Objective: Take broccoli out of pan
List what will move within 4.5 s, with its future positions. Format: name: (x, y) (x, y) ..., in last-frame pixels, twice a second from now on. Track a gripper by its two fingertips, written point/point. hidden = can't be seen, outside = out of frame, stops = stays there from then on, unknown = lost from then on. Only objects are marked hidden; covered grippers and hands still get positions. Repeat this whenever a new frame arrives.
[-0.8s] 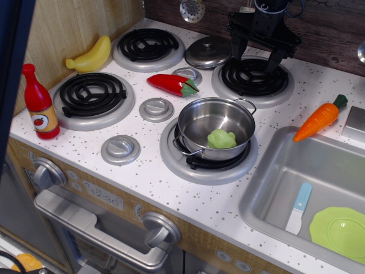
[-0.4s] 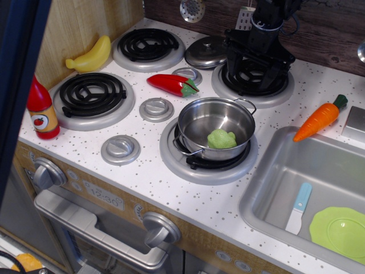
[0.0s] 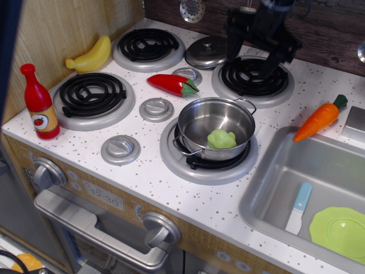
green toy broccoli: (221, 140) (221, 140) (221, 140) (221, 140) (222, 141) (217, 137) (210, 122) (198, 90) (159, 80) (144, 104)
black robot gripper: (230, 62)/(262, 78) (228, 50)/(266, 66) (218, 86)/(258, 100) (207, 123)/(247, 134) (202, 136)/(241, 146) (198, 139)/(235, 148) (191, 128)/(226, 136) (179, 94)/(212, 104) (142, 84)/(169, 95) (129, 78)/(156, 92)

